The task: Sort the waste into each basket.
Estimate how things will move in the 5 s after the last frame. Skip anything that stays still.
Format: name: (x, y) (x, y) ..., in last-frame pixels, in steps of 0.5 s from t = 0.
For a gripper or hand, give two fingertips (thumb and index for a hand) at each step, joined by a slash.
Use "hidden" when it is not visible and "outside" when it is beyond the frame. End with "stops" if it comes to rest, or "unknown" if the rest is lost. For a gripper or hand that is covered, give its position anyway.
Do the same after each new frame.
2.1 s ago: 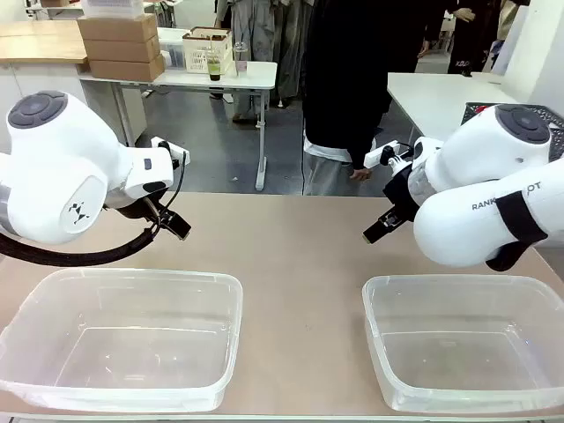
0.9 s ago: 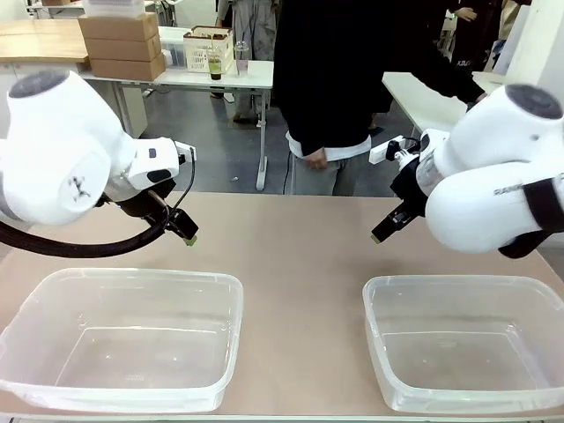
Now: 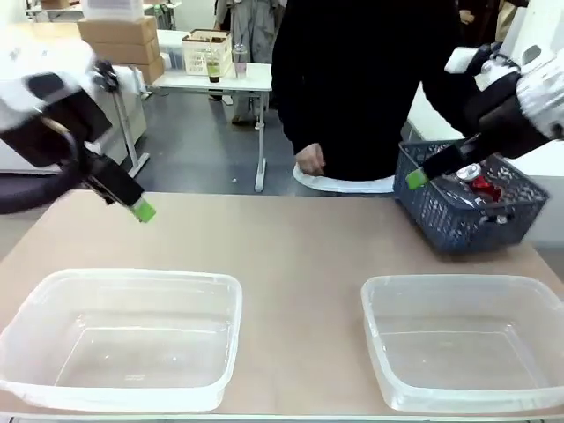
dark gray woven basket: (469, 197) (478, 220) (478, 220) (478, 220) (478, 220) (478, 220) (476, 220) stops
crushed black Pepsi can: hidden hidden hidden hidden (495, 248) hidden hidden (477, 232) (479, 234) hidden hidden
crushed red can: (454, 157) (469, 182) (468, 183) (471, 187) (488, 201) hidden hidden (491, 188) hidden hidden hidden
crushed red can: (479, 182) (489, 211) (489, 211) (490, 210) (486, 216) (498, 222) (503, 221) (498, 214) hidden (492, 243) hidden
clear plastic bottle: (457, 191) (464, 214) (464, 214) (466, 218) (469, 227) (464, 226) (461, 226) (460, 226) hidden hidden hidden
hand on the left: (323, 166)/(319, 174) (298, 181)/(294, 189) (347, 190)/(347, 198) (474, 188)/(488, 197) (476, 193)/(467, 219) (491, 206)/(487, 228) (497, 216)/(486, 230) (484, 214)/(465, 223) outside outside outside
hand on the right: outside (499, 186)/(518, 187) (498, 171)/(520, 193) (485, 177)/(500, 197) (480, 187)/(515, 211) (481, 188)/(495, 206) (475, 180)/(499, 203) (474, 177)/(510, 210) outside outside outside
robot's left gripper: (146, 220)/(114, 200) (76, 137)/(92, 157) (61, 116)/(88, 149) (60, 122)/(83, 151) (10, 184)/(13, 194) outside outside outside (25, 276)/outside (34, 285)/outside (35, 292)/outside
robot's right gripper: (446, 173)/(412, 185) (498, 150)/(503, 117) (503, 153)/(516, 110) (508, 155)/(518, 114) (401, 168)/(386, 130) (268, 288)/(221, 286) (267, 284)/(222, 279) (231, 296)/(180, 262) (268, 315)/(221, 288) (275, 312)/(225, 289) (261, 316)/(206, 307)

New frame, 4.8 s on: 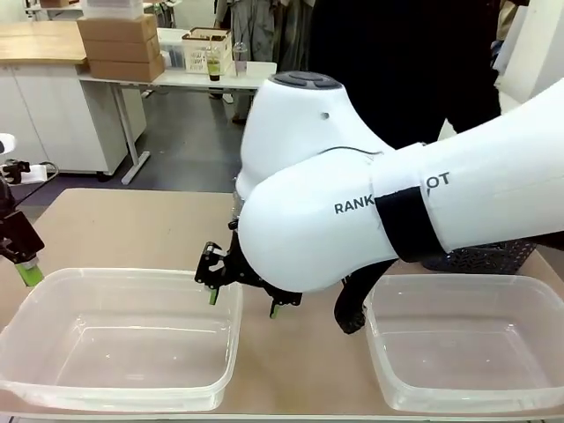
clear plastic tub: (123, 339) (123, 339) (123, 339) (118, 339) (118, 336) (132, 321) (163, 294) (200, 291) (242, 280) (267, 267) (279, 250)
crushed black Pepsi can: hidden (474, 239) (479, 240) (484, 241) (486, 240) (486, 233) (484, 218) (487, 196) (494, 175) (484, 178) (475, 181)
crushed red can: hidden (449, 214) (456, 216) (469, 212) (454, 212) (458, 210) hidden hidden (456, 206) (453, 211) (451, 213)
crushed red can: hidden (480, 231) (480, 222) (480, 222) (477, 219) (480, 215) hidden hidden (462, 229) (466, 234) (474, 240)
clear plastic bottle: hidden hidden hidden (455, 220) hidden hidden (465, 218) stops
hand on the left: outside (467, 211)/(459, 226) (471, 207)/(457, 220) (475, 205)/(461, 217) (476, 203)/(461, 214) outside outside outside (443, 172)/(439, 200) (447, 177)/(444, 204) (452, 184)/(451, 209)
hand on the right: outside (485, 238)/(498, 246) (485, 225)/(506, 240) (483, 224)/(506, 238) (487, 216)/(502, 237) outside outside outside (499, 160)/(514, 177) (484, 167)/(505, 189) (471, 172)/(497, 197)
robot's left gripper: (33, 285)/outside (34, 305)/outside (36, 310)/(2, 313) (32, 314)/(11, 315) (27, 313)/(22, 313) (18, 306)/(14, 306) (50, 259)/(46, 259) (48, 276)/(44, 276) (157, 254)/(153, 255) (189, 238)/(185, 239) (190, 229)/(186, 230)
robot's right gripper: (270, 316)/(216, 300) (255, 315)/(199, 310) (230, 330)/(225, 330) (237, 337)/(218, 338) (229, 334)/(226, 334) (262, 317)/(259, 318) (297, 310)/(293, 310) (296, 307)/(293, 307) (377, 274)/(373, 274) (392, 260)/(389, 260) (386, 239)/(383, 239)

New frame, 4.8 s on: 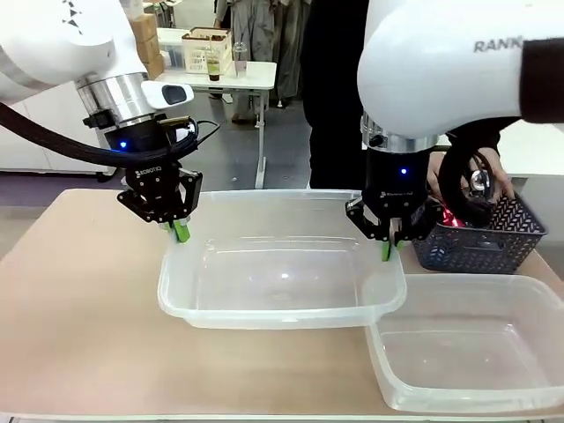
clear plastic tub: (282, 260) (274, 236) stops
crushed black Pepsi can: (478, 180) (469, 182) (470, 181) (452, 165) (337, 135) (269, 184) (240, 229) (222, 233) (219, 233) stops
crushed red can: (451, 214) (450, 212) (447, 211) (428, 185) (424, 179) (429, 169) hidden (274, 207) (262, 230) (249, 253) (248, 256)
crushed red can: (469, 238) (481, 244) (484, 246) (485, 247) (485, 247) (485, 247) (485, 247) (485, 247) (487, 248) (489, 249) hidden
clear plastic bottle: (465, 216) (465, 214) (465, 214) (462, 211) (461, 210) (461, 210) (461, 210) (457, 210) (454, 210) (456, 209) (460, 207)
hand on the left: (449, 181)/(447, 207) (455, 188)/(459, 211) (459, 192)/(467, 214) (430, 162)/(428, 180) (319, 135)/(315, 153) (273, 157)/(260, 171) (325, 143)/(319, 155) (310, 160)/(304, 177) (295, 165)/(286, 178) (327, 132)/(326, 141) (341, 114)/(340, 127)
hand on the right: (474, 172)/(499, 196) (468, 171)/(495, 200) (459, 178)/(493, 195) (446, 156)/(467, 178) (435, 156)/(447, 185) (438, 154)/(447, 177) (423, 132)/(428, 149) (449, 185)/(463, 200) (470, 229)/(487, 245) (445, 189)/(454, 206) (415, 111)/(414, 124)
robot's left gripper: (187, 239)/(183, 240) (186, 209)/(182, 210) stops
robot's right gripper: (390, 257)/(387, 257) (371, 227)/(368, 227) stops

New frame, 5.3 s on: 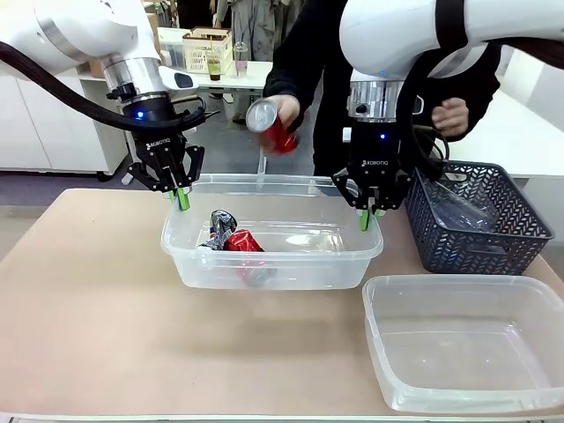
clear plastic tub: (272, 233) (272, 233) (273, 228) (274, 222) (275, 215) (280, 191) (279, 189) (279, 190) (282, 190) (284, 193) (284, 196)
crushed black Pepsi can: (218, 233) (217, 233) (218, 228) (220, 223) (222, 218) (231, 194) (229, 193) (230, 193) (232, 194) (234, 196) (236, 199)
crushed red can: (248, 256) (247, 256) (247, 251) (248, 244) (249, 238) (258, 211) (258, 209) (259, 209) (261, 210) (263, 212) (263, 216)
crushed red can: (271, 127) (279, 214) (289, 228) (300, 225) (310, 221) (315, 199) (312, 197) (313, 197) (314, 197) (315, 200) (317, 203)
hand on the left: (282, 125)/(264, 137) (289, 142)/(271, 157) (270, 142)/(264, 166) (245, 139)/(253, 172) (220, 135)/(242, 179) (226, 132)/(251, 179) (227, 133)/(250, 178) (228, 134)/(251, 177) (229, 137)/(253, 178) (230, 141)/(255, 179) (230, 145)/(257, 180)
hand on the right: (437, 113)/(440, 124) (461, 129)/(464, 139) (432, 135)/(429, 155) (390, 139)/(378, 171) (348, 142)/(328, 188) (343, 139)/(322, 181) (342, 141)/(318, 180) (342, 142)/(319, 180) (342, 144)/(320, 182) (343, 148)/(322, 184) (345, 151)/(323, 185)
robot's left gripper: (187, 210)/(183, 211) (187, 210)/(183, 211) (187, 210)/(183, 211) (187, 210)/(183, 211) (191, 201)/(187, 202) (208, 169)/(204, 170) (210, 168)/(207, 169) (210, 168)/(206, 169) (215, 166)/(201, 169) (225, 144)/(198, 151) (207, 141)/(165, 148)
robot's right gripper: (367, 230)/(364, 229) (367, 230)/(364, 229) (367, 230)/(364, 229) (367, 230)/(364, 229) (367, 221)/(364, 221) (365, 190)/(362, 190) (362, 190)/(360, 190) (363, 188)/(360, 188) (371, 184)/(355, 183) (390, 166)/(361, 161) (421, 165)/(372, 154)

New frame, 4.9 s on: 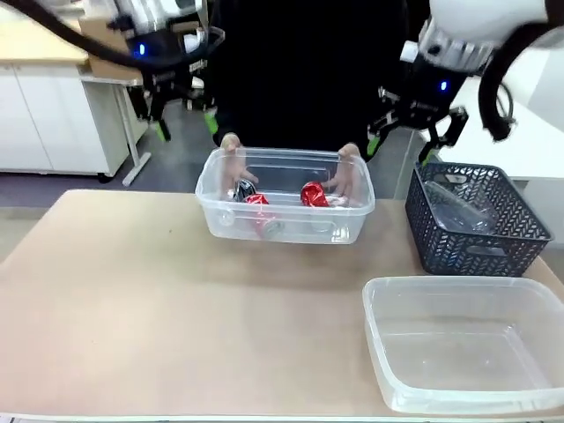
clear plastic tub: (285, 196) (283, 196) (281, 197) (276, 192) (258, 169) (209, 175) (139, 200) (83, 219) stops
crushed black Pepsi can: (236, 199) (234, 198) (232, 199) (231, 193) (226, 159) hidden hidden hidden hidden (121, 189) (121, 189)
crushed red can: (264, 216) (261, 215) (259, 215) (253, 209) (234, 176) (193, 172) (139, 190) (96, 204) stops
crushed red can: (317, 204) (314, 203) (313, 203) (306, 200) (283, 181) (225, 189) (144, 215) (79, 236) stops
hand on the right: (345, 152)/(324, 185) (344, 150)/(320, 184) (343, 150)/(319, 184) (338, 148)/(316, 185) (320, 141)/(307, 183) outside outside outside outside outside outside
robot's left gripper: (212, 131)/(170, 139) (206, 143)/(164, 149) (208, 139)/(166, 145) (212, 150)/(170, 158) (188, 216)/(138, 225) (314, 258)/(256, 267) (278, 253)/(222, 259) (397, 304)/(332, 320) (404, 316)/(340, 329) (395, 326)/(333, 332) (392, 356)/(334, 356)
robot's right gripper: (417, 162)/(370, 151) (422, 168)/(374, 157) (421, 168)/(373, 156) (464, 184)/(413, 167) outside/(554, 218) outside outside outside outside outside outside

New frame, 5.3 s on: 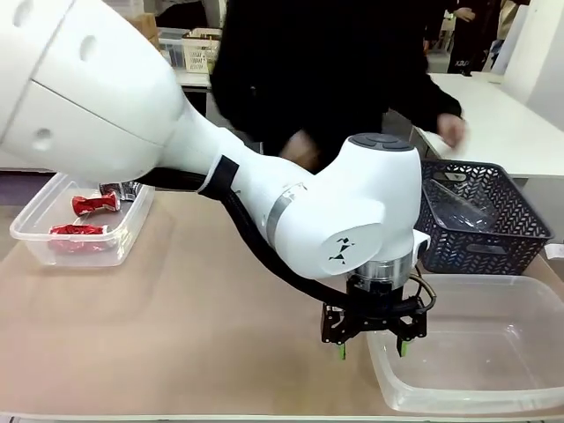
clear plastic tub: (470, 343) (470, 343) (470, 343) (471, 343) (474, 342) (474, 336) (465, 324) (456, 312) (447, 299) (438, 287) (428, 275)
clear plastic bottle: (460, 207) hidden hidden hidden (469, 214) (471, 214) (468, 212) (466, 211) (464, 210) (461, 209) (459, 208)
hand on the left: (313, 154)/(304, 169) (369, 168)/(361, 185) (425, 181)/(419, 202) (452, 199)/(454, 217) (456, 210)/(461, 226) (475, 201)/(468, 225) (471, 198)/(467, 225) (468, 195)/(466, 225) (465, 192)/(466, 225) (461, 189)/(465, 224) (458, 186)/(465, 224)
hand on the right: (443, 134)/(454, 145) (452, 150)/(467, 169) (462, 167)/(481, 193) (460, 177)/(490, 209) (454, 180)/(487, 210) (459, 180)/(480, 206) (458, 177)/(478, 201) (457, 174)/(476, 196) (455, 172)/(474, 190) (454, 169)/(472, 185) (453, 167)/(470, 180)
robot's left gripper: (401, 354)/(345, 355) (398, 347)/(344, 348) (395, 344)/(342, 345) (370, 349)/(365, 350) (379, 343)/(361, 344) (380, 338)/(379, 338) (377, 318)/(375, 318) (323, 289)/(321, 290) stops
robot's right gripper: outside outside outside/(556, 357) outside outside outside outside (559, 317)/(556, 317) (528, 250)/(525, 250) (539, 263)/(536, 263) (539, 263)/(536, 263)

